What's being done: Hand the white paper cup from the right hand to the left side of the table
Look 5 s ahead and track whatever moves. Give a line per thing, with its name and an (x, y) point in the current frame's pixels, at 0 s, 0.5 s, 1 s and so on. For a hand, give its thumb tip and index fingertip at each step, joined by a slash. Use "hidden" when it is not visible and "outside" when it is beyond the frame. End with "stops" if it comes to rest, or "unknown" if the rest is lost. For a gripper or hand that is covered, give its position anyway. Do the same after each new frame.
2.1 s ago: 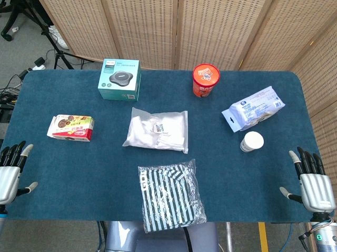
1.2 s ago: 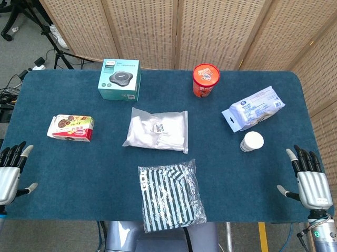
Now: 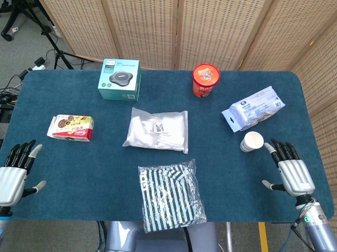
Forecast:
white paper cup: (252, 142) (252, 142) (252, 142) (252, 142) (252, 142) (252, 142) (251, 144) (252, 144) (249, 141) (228, 139) (198, 143)
left robot hand: (45, 182)/(42, 145) (48, 182)/(46, 146) (50, 183)/(50, 147) (52, 184)/(53, 149) (53, 185)/(54, 149) (54, 185)/(55, 150) (53, 185)/(53, 149) stops
right robot hand: (263, 181)/(265, 144) (248, 165)/(245, 129) (246, 156)/(244, 123) (250, 156)/(248, 123) (250, 155)/(249, 123) (253, 155)/(253, 126) (252, 153)/(252, 131) (252, 152)/(252, 130) (248, 150)/(248, 128) (228, 150)/(226, 126) (199, 154)/(196, 128)

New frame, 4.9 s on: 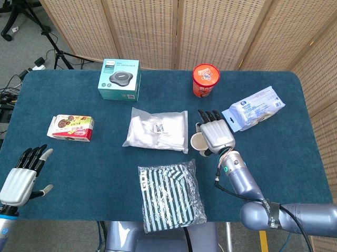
white paper cup: (200, 142) (182, 148) (169, 155) (160, 159) (159, 157) (161, 158) (161, 158) (158, 154) stops
left robot hand: (52, 185)/(52, 149) (53, 186)/(54, 150) (54, 187)/(55, 150) (54, 187)/(56, 151) (55, 188)/(56, 152) (55, 188)/(58, 152) (55, 189)/(58, 153) (55, 189)/(57, 153) (54, 188)/(56, 152) (56, 188)/(58, 151) (70, 185)/(75, 149)
right robot hand: (201, 153)/(198, 128) (184, 159)/(180, 134) (171, 166)/(166, 142) (162, 170)/(157, 146) (162, 168)/(157, 144) (163, 168)/(159, 144) (164, 169)/(158, 143) (166, 169)/(157, 135) (184, 166)/(174, 130) (232, 161)/(228, 123) (277, 179)/(283, 143)

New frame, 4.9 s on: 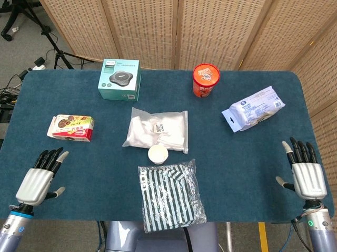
white paper cup: (158, 154) (158, 154) (158, 154) (158, 154) (158, 154) (157, 156) (156, 154) (148, 141) (95, 124) (57, 119) (48, 122)
left robot hand: (64, 188)/(68, 152) (92, 175)/(103, 138) (123, 171)/(139, 137) (146, 174)/(166, 141) (147, 171)/(165, 138) (148, 169)/(162, 144) (148, 166)/(160, 143) (138, 155)/(150, 128) (88, 138)/(94, 111) (52, 133)/(53, 106) (43, 136)/(44, 109)
right robot hand: (277, 178)/(283, 142) (276, 181)/(285, 146) (285, 179)/(299, 144) (288, 180)/(304, 145) (287, 181)/(303, 146) (286, 182)/(302, 146) (284, 182)/(300, 146) (283, 182)/(298, 146) (282, 183)/(296, 147) (280, 183)/(293, 148) (279, 184)/(291, 149)

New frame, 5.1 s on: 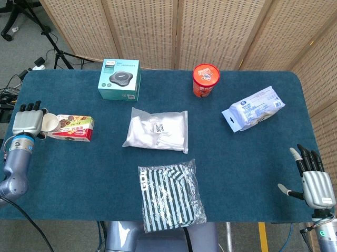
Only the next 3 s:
white paper cup: (50, 123) (58, 123) (60, 123) (59, 121) stops
left robot hand: (44, 137)/(46, 110) (53, 138)/(54, 111) (55, 137)/(54, 111) (53, 138)/(52, 106) (59, 136)/(59, 100) (61, 151)/(63, 113) (58, 173)/(58, 138)

